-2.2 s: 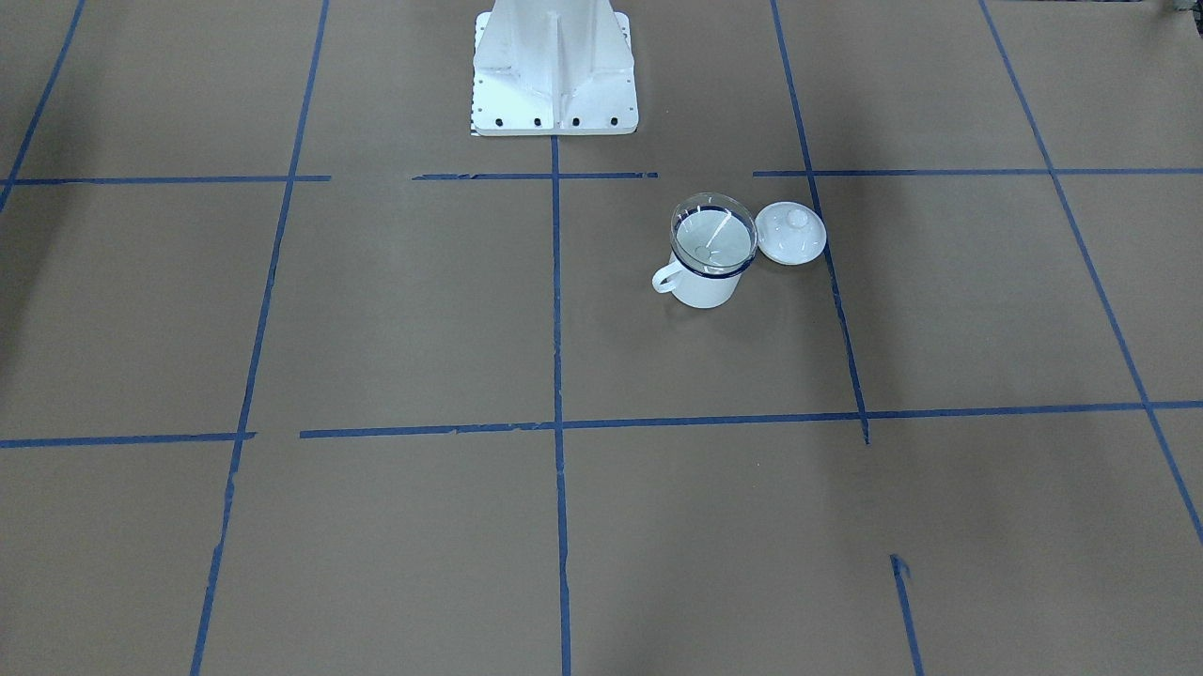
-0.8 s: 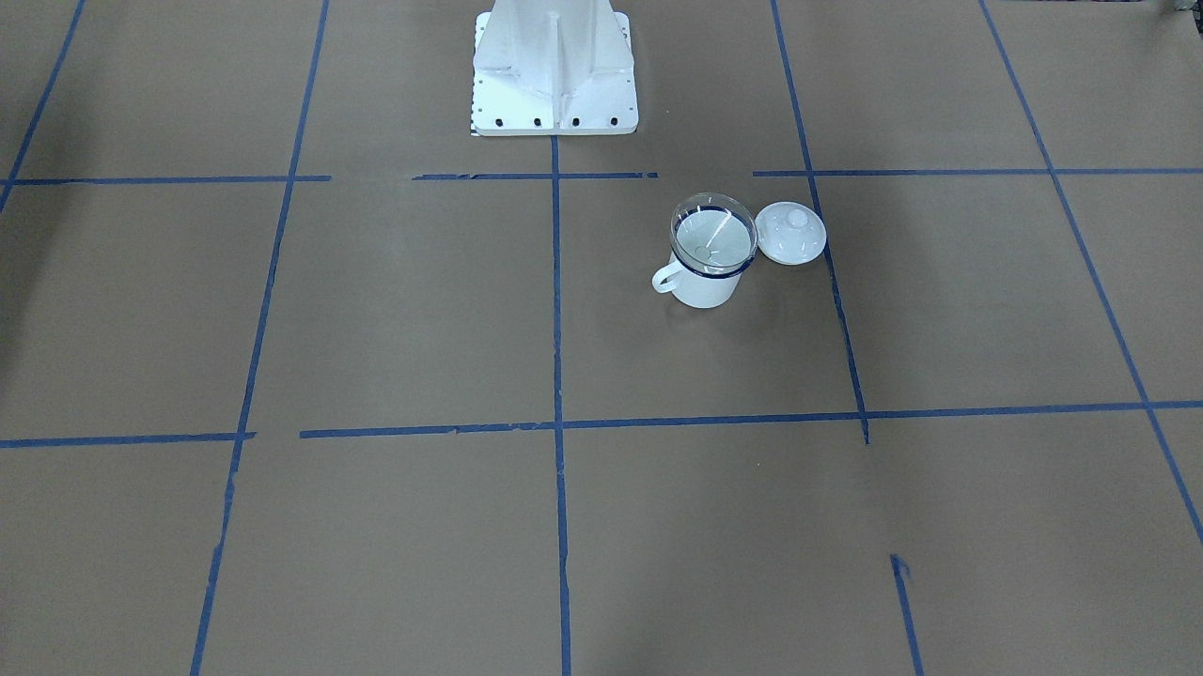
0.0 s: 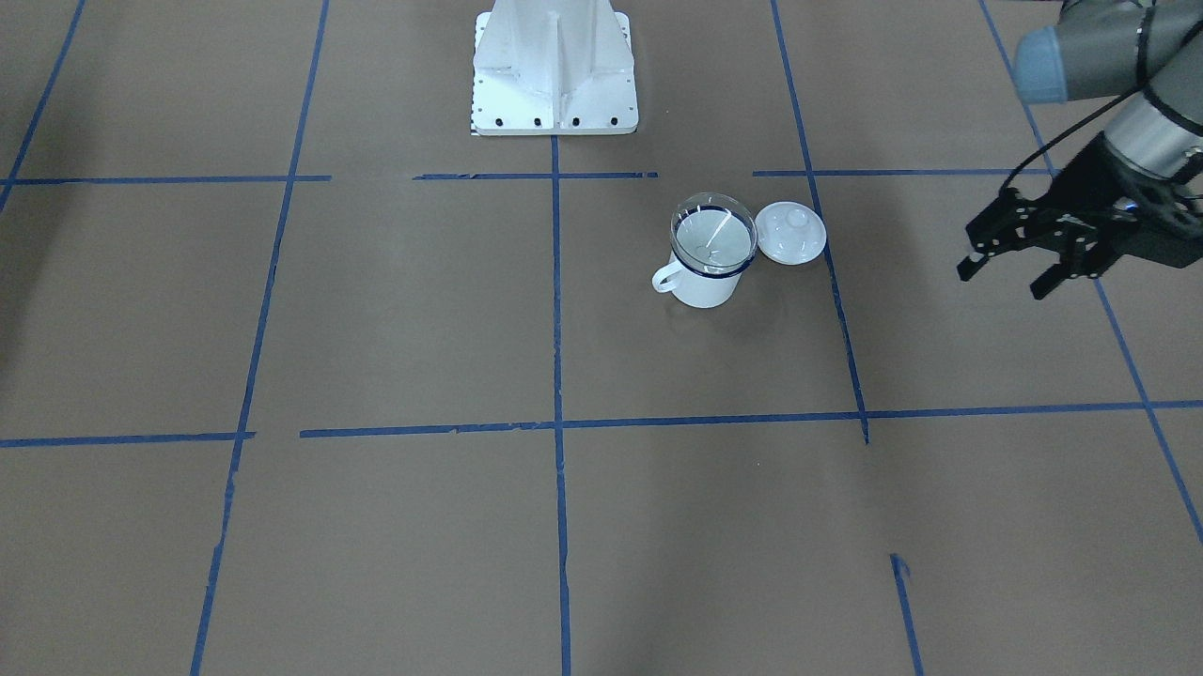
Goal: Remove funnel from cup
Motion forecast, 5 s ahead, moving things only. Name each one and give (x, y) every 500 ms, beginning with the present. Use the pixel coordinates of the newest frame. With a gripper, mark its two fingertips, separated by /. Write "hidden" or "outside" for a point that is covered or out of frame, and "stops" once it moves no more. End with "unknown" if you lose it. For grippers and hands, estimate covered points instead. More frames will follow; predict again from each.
clear plastic funnel: (712, 238) (712, 238) (712, 238) (712, 238) (712, 238) (712, 238) (725, 226) (760, 309) (780, 386) (784, 440) (788, 495)
robot's left gripper: (1039, 295)/(970, 277) (817, 270)/(751, 264) (731, 248)/(667, 246) (711, 244)/(655, 243) (686, 244)/(665, 243) (676, 239)/(673, 239) (700, 203)/(697, 203) (742, 279)/(739, 280) (777, 421)/(776, 422) (790, 492)/(790, 493) (798, 494)/(792, 504)

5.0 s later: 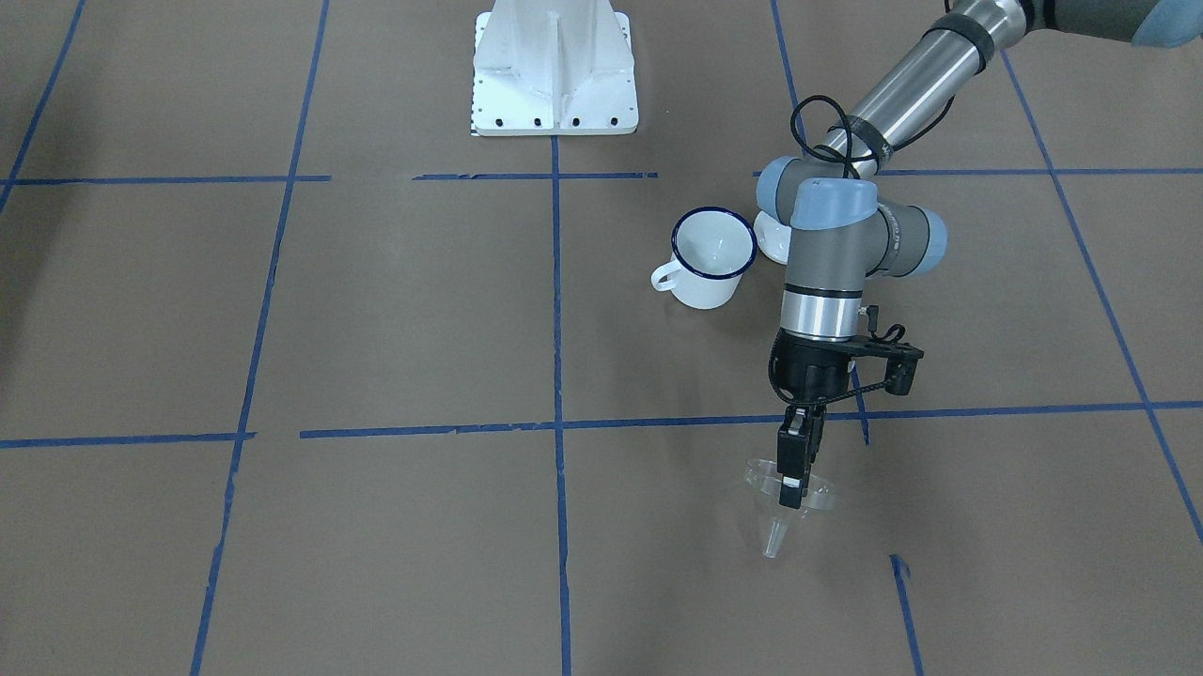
robot's left gripper: (798, 494)/(792, 504) (805, 445)/(777, 463) (847, 322)/(791, 328) (911, 218)/(845, 217) (873, 200)/(811, 199) (839, 213)/(784, 215) (821, 230)/(775, 231) (813, 224)/(768, 225) (815, 223)/(776, 224) stops

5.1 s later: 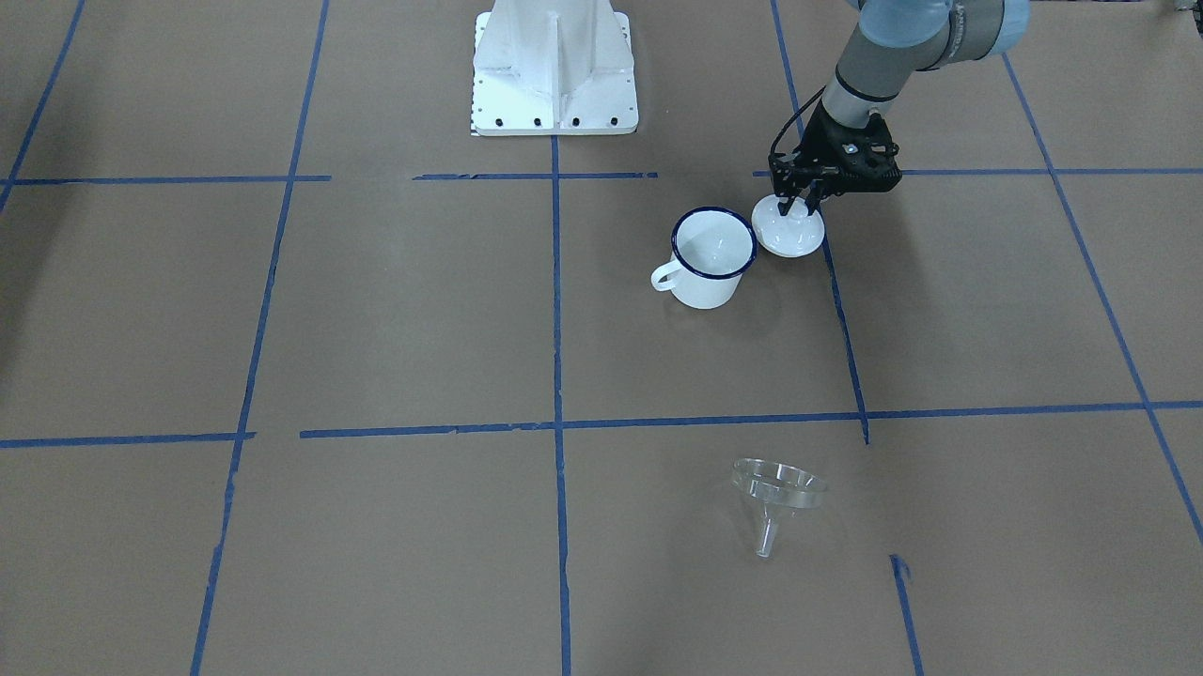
white round lid: (788, 225) (763, 219) (738, 213) (714, 207) (711, 211) (713, 219) (715, 227) (718, 235) stops
robot's left gripper: (808, 215)/(786, 215) (839, 175)/(816, 175) (783, 175)/(758, 178) (730, 192)/(705, 197) (728, 200)/(703, 204) (729, 212)/(704, 216) (733, 217)/(708, 221) stops

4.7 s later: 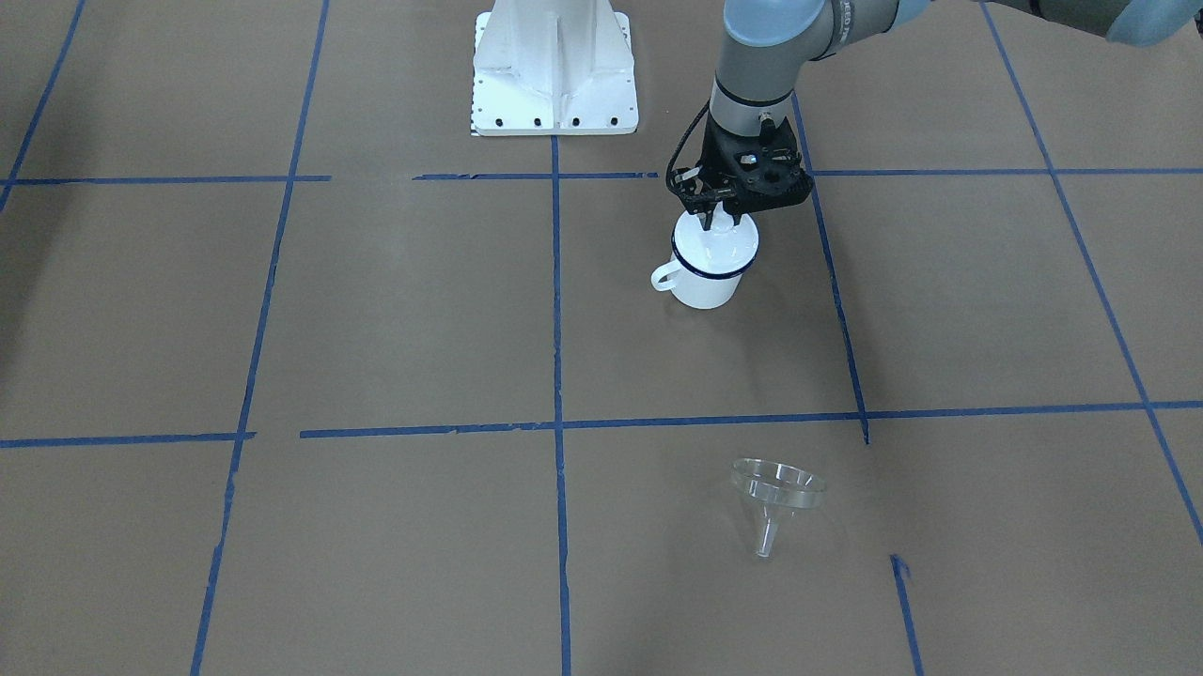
robot's left gripper: (734, 223)/(709, 228) (735, 225)/(710, 230) (737, 225)/(709, 230) (775, 221)/(709, 229) (975, 249)/(900, 239) outside/(1170, 220) outside outside outside outside outside

